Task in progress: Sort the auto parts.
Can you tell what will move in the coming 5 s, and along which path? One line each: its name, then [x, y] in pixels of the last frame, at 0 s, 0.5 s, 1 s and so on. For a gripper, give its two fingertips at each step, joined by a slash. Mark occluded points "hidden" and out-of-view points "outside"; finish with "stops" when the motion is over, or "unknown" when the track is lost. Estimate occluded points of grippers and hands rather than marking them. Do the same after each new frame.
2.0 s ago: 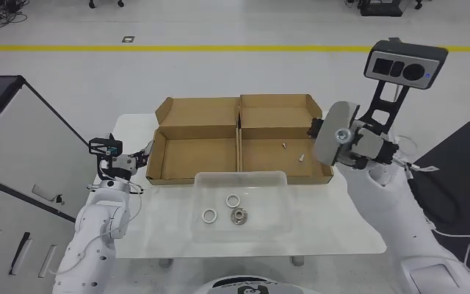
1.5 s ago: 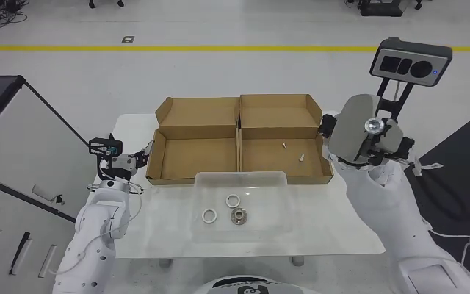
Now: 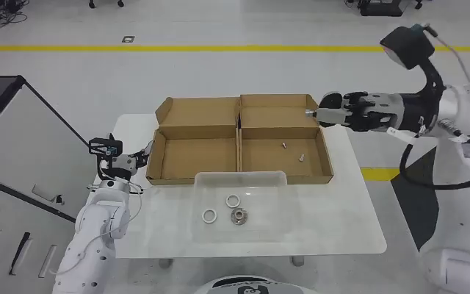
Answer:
small silver bolt: [311, 112] [292, 109] [286, 122] [285, 136] [284, 146] [284, 153] [283, 159] [282, 162] [281, 163] stops
robot's right gripper: [312, 114]/[312, 114] [289, 107]/[289, 107] [287, 122]/[288, 122] [287, 135]/[288, 135] [286, 146]/[286, 145] [286, 152]/[287, 152] [285, 159]/[285, 159] [279, 163]/[288, 153] [270, 152]/[291, 128] [267, 146]/[286, 118] [321, 153]/[310, 124]

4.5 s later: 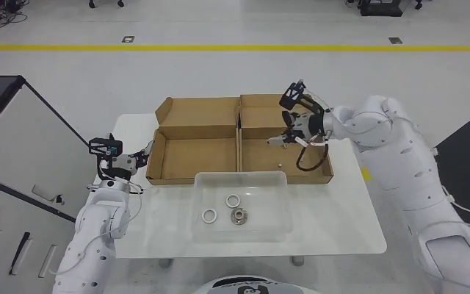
robot's left gripper: [107, 136]/[155, 142] [107, 136]/[155, 142] [107, 136]/[155, 142] [107, 136]/[155, 142] [113, 130]/[161, 141] [159, 132]/[199, 163] [190, 146]/[221, 187] [220, 164]/[240, 210] [226, 169]/[245, 215] stops
robot's right gripper: [267, 146]/[286, 118] [321, 153]/[310, 124] [377, 159]/[340, 139] stops

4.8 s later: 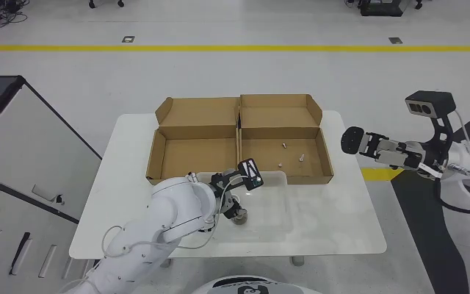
robot's left gripper: [226, 169]/[245, 216] [226, 169]/[245, 216] [236, 177]/[252, 224] [239, 172]/[249, 218] [232, 180]/[238, 227] [233, 179]/[238, 225] [235, 191]/[237, 226] [237, 200]/[238, 224] [238, 201]/[238, 227] [240, 206]/[239, 228] [240, 208]/[240, 228]

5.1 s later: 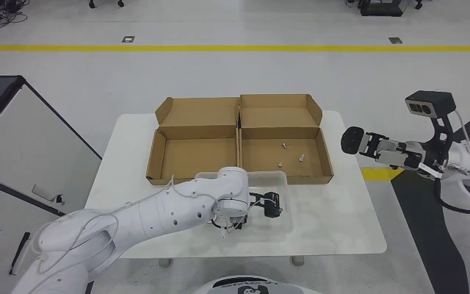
round metal flange: [239, 216] [239, 216] [239, 216] [239, 216] [239, 216] [240, 215] [244, 212] [247, 209] [249, 204] [248, 197] [247, 190]
robot's left gripper: [240, 208]/[240, 228] [240, 208]/[239, 228] [240, 208]/[240, 227] [239, 209]/[239, 228] [239, 208]/[239, 227] [239, 215]/[239, 221] [242, 212]/[242, 217] [243, 211]/[243, 217] [247, 200]/[248, 207] [248, 192]/[248, 199] [245, 185]/[244, 193]

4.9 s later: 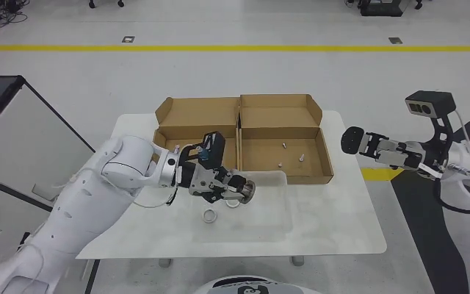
round metal flange: [247, 191] [243, 183] [219, 162] [184, 148] [165, 142] [108, 128] [92, 110] [131, 113] [118, 111] [150, 120] [128, 115]
robot's left gripper: [245, 185]/[244, 193] [242, 175]/[241, 182] [219, 156]/[216, 163] [181, 137]/[172, 145] [178, 134]/[168, 143] [108, 112]/[88, 120] [110, 100]/[92, 106] [137, 103]/[122, 110] [130, 103]/[114, 109] [146, 107]/[131, 113] [129, 105]/[113, 111]

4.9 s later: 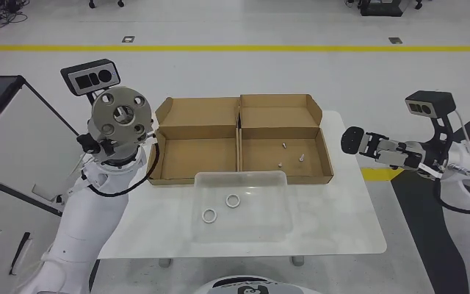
round metal flange: [122, 115] [154, 113] [184, 107] [201, 90] [206, 112] [212, 128] [214, 138] [213, 144] [213, 149] [213, 152] [213, 154]
robot's left gripper: [129, 105]/[113, 111] [148, 98]/[134, 103] [184, 103]/[177, 105] [199, 87]/[199, 89] [201, 108]/[204, 109] [206, 122]/[210, 125] [213, 134]/[217, 138] [211, 139]/[214, 143] [210, 145]/[213, 148] [210, 148]/[213, 152] [204, 138]/[220, 160]

